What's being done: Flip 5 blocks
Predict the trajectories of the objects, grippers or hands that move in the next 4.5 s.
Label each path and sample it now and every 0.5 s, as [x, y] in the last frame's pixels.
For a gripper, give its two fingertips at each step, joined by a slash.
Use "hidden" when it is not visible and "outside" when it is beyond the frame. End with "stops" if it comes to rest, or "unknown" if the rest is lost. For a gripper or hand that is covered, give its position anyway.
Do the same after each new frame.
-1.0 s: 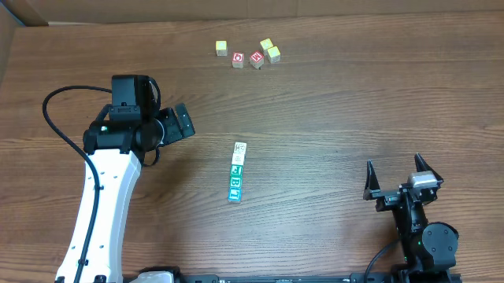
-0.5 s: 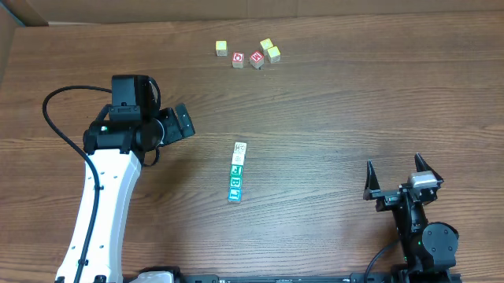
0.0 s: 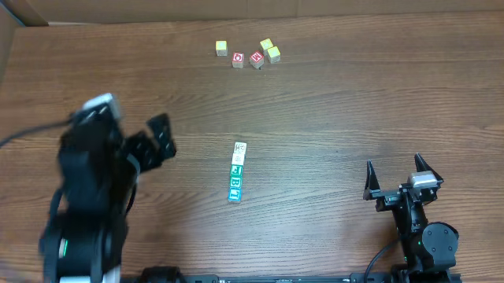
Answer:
robot's left gripper: [115, 135]/[159, 119] [100, 211]/[149, 193] [106, 204]/[150, 192] [91, 162]/[139, 164] [128, 161]/[167, 155] [139, 170]/[176, 162] stops

